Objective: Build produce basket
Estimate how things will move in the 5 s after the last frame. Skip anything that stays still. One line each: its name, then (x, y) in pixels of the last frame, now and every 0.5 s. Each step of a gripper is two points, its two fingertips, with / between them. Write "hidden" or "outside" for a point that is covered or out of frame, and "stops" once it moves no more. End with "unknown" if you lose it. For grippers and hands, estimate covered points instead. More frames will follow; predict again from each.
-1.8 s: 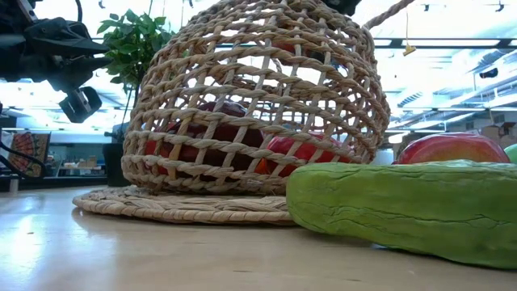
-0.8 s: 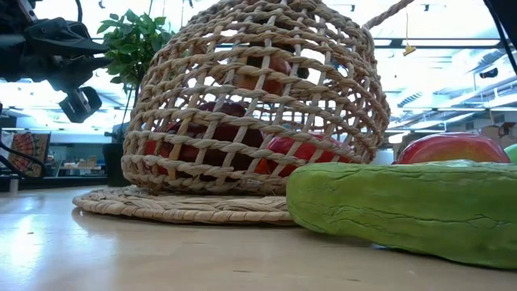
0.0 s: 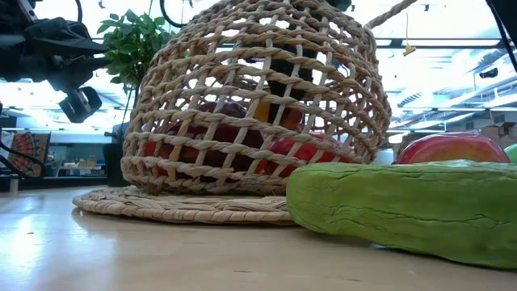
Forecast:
orange-red fruit: (278, 112) (281, 110) (281, 142) (279, 152) stops
right gripper: (273, 121)/(281, 123) (278, 103)/(287, 110) (289, 93)/(295, 98) (279, 37)/(288, 49) outside outside outside outside outside outside outside

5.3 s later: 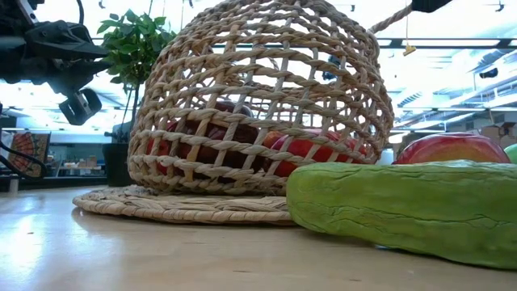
red-yellow mango: (452, 179) (452, 179) (452, 179) (452, 179) (452, 179) (452, 179) (452, 179) (452, 179) (458, 179) (484, 179) (502, 179)
right gripper: (427, 11)/(417, 8) (409, 67)/(399, 63) (395, 99)/(386, 94) (385, 114)/(377, 109) (379, 96)/(371, 90) (374, 55)/(367, 48) (387, 64)/(379, 56) (401, 151)/(385, 143) (420, 175)/(365, 168) (482, 214)/(379, 189) (507, 235)/(406, 200)

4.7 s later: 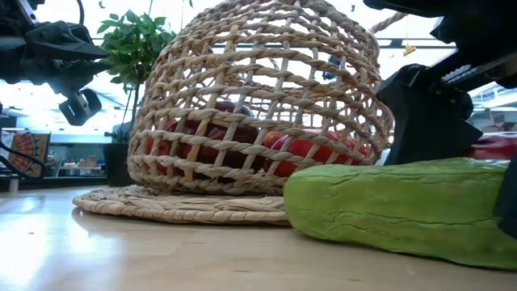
green cucumber: (410, 213) (406, 210) (381, 2) hidden hidden hidden hidden hidden hidden hidden (273, 5)
red-yellow mango: (494, 179) (507, 179) (499, 180) stops
right gripper: (507, 230)/(385, 198) (507, 238)/(420, 202) (408, 2)/(359, 0) outside outside outside outside outside outside outside (276, 2)/(284, 8)

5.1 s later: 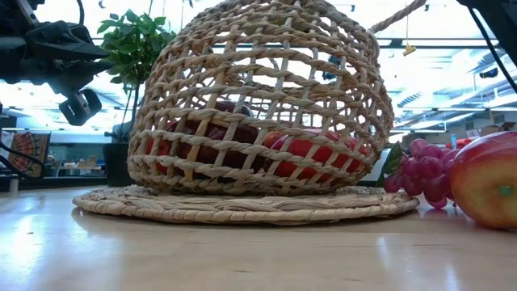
green cucumber: (273, 5) (267, 65) (273, 105) (273, 123) (273, 123) (273, 123) (273, 123) (273, 123) (273, 123) (277, 122) (282, 120)
woven basket: (261, 97) (261, 97) (261, 97) (261, 97) (261, 97) (261, 97) (261, 97) (262, 97) (263, 97) (269, 96) (278, 94)
right gripper: (276, 2)/(284, 8) (271, 58)/(281, 67) (274, 99)/(284, 105) (283, 80)/(293, 88) (302, 17)/(311, 28) (375, 34)/(382, 34) (450, 73)/(446, 59) (506, 117)/(480, 89) (489, 135)/(472, 117) (515, 133)/(491, 143) (515, 154)/(497, 162)

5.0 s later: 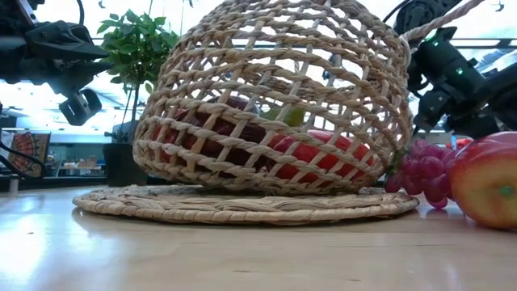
light green cabbage: hidden hidden hidden (490, 137) (417, 86) (343, 36) (300, 6) hidden hidden hidden hidden
woven basket: (278, 94) (271, 95) (258, 96) (254, 95) (256, 96) stops
right gripper: (515, 154)/(497, 162) (515, 168)/(502, 170) (515, 168)/(501, 170) (498, 129)/(475, 134) (421, 84)/(411, 89) (343, 38)/(347, 44) (297, 8)/(308, 13) outside outside outside outside

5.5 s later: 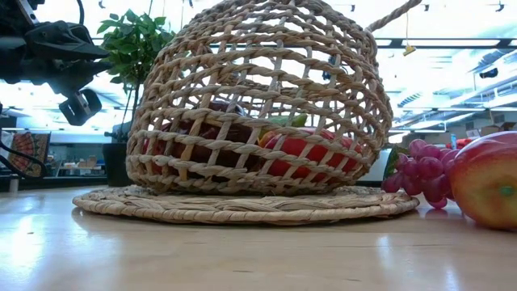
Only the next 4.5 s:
light green cabbage: hidden (293, 13) (274, 51) (252, 87) (250, 96) (260, 99) (251, 102) (241, 103) stops
right gripper: outside (287, 6)/(298, 15) (270, 39)/(280, 53) (251, 74)/(266, 89) (245, 80)/(268, 96) (258, 46)/(280, 61) (284, 19)/(301, 33) (309, 39)/(321, 50) (304, 69)/(313, 75) (266, 83)/(275, 86)

